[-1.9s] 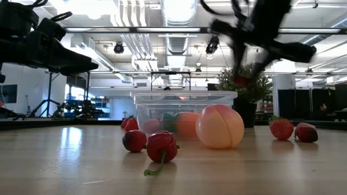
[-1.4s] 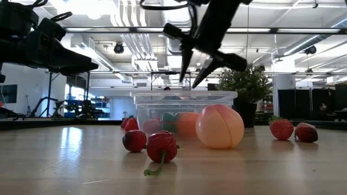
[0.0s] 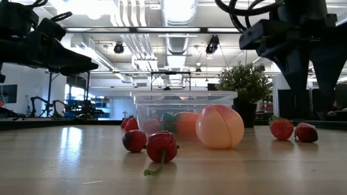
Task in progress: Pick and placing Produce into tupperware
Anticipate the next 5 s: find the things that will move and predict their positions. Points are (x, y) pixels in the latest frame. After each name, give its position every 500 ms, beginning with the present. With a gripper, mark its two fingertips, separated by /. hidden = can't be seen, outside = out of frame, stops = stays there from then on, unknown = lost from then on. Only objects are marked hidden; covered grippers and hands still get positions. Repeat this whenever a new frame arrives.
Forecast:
pink strawberry: (305, 131) (305, 131) (301, 131) (297, 131) (293, 131) (292, 131) (243, 80) hidden hidden hidden hidden
red strawberry: (281, 129) (281, 129) (277, 129) (271, 129) (265, 129) stops
robot's right gripper: (301, 97)/(326, 95) (301, 119)/(317, 117) (301, 137)/(315, 135) (294, 136)/(304, 135) (281, 135)/(296, 133) (285, 135)/(294, 134) (250, 94)/(258, 96) (179, 63)/(190, 69) (216, 51)/(235, 55) (284, 50)/(307, 55) (298, 109)/(331, 110)

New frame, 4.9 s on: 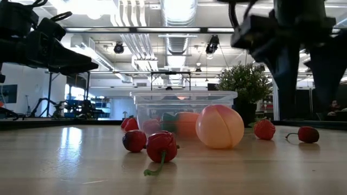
dark red cherry: (308, 135) (308, 135) (308, 135) (312, 135) (316, 135) (244, 78) hidden hidden hidden hidden hidden
robot's right gripper: (291, 101)/(325, 103) (304, 129)/(329, 130) (295, 136)/(314, 137) (302, 140)/(316, 141) (308, 140)/(315, 140) (255, 86)/(261, 90) (178, 79)/(185, 83) (192, 76)/(205, 80) (251, 77)/(270, 80) (259, 106)/(282, 108) (258, 121)/(281, 123)

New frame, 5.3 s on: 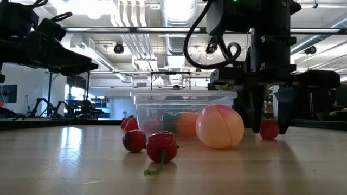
red strawberry: (268, 129) (265, 129) (263, 128) (246, 99) (219, 56) hidden hidden hidden hidden hidden hidden
clear plastic tupperware: (184, 115) (183, 115) (182, 115) (178, 115) (173, 115) stops
toy carrot: (190, 124) (188, 124) (188, 124) (185, 124) (181, 125) stops
robot's right gripper: (257, 132)/(280, 133) (247, 132)/(268, 133) (253, 133)/(271, 134) (244, 114)/(260, 116) (184, 53)/(196, 60) (172, 59)/(190, 70) (157, 44)/(173, 57) (159, 51)/(169, 59) (167, 44)/(172, 48) (189, 29)/(215, 45) (187, 73)/(227, 88)

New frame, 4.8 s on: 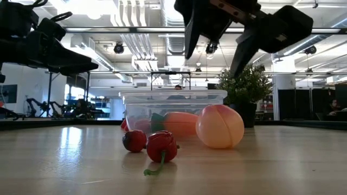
toy peach: (220, 127) (220, 127) (220, 127) (222, 127) (233, 127) (233, 127) (230, 115) (213, 126) stops
robot's right gripper: (190, 57)/(230, 75) (201, 102)/(247, 110) (197, 96)/(251, 103) (195, 112)/(246, 117) (201, 133)/(252, 136) (208, 139)/(258, 141) (209, 128)/(247, 131) (187, 61)/(217, 68) (182, 61)/(220, 72) (171, 81)/(227, 98) (184, 112)/(238, 123)

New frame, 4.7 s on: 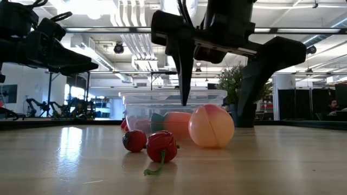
toy peach: (211, 126) (212, 126) (212, 126) (213, 126) (205, 120) (182, 79) (181, 63) (184, 83) (185, 107) (185, 116) (185, 116)
robot's right gripper: (187, 104)/(240, 114) (187, 120)/(239, 131) (190, 122)/(241, 132) (190, 123)/(237, 132) (187, 121)/(224, 130) (161, 81)/(198, 96) (177, 54)/(202, 61) (170, 83)/(197, 86) (161, 45)/(197, 62) (137, 57)/(200, 87) (134, 107)/(208, 129)

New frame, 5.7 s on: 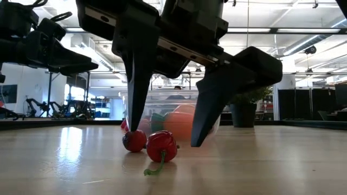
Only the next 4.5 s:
red cherry with green stem: (162, 147) (162, 147) (165, 147) (161, 133) (164, 79) hidden hidden hidden hidden hidden
robot's right gripper: (139, 128)/(195, 143) (140, 144)/(191, 156) (151, 147)/(183, 155) (151, 144)/(176, 151) (162, 68)/(177, 73) (164, 81)/(182, 86) (154, 65)/(183, 82) (122, 118)/(154, 130) (124, 119)/(149, 124) (108, 111)/(137, 123)

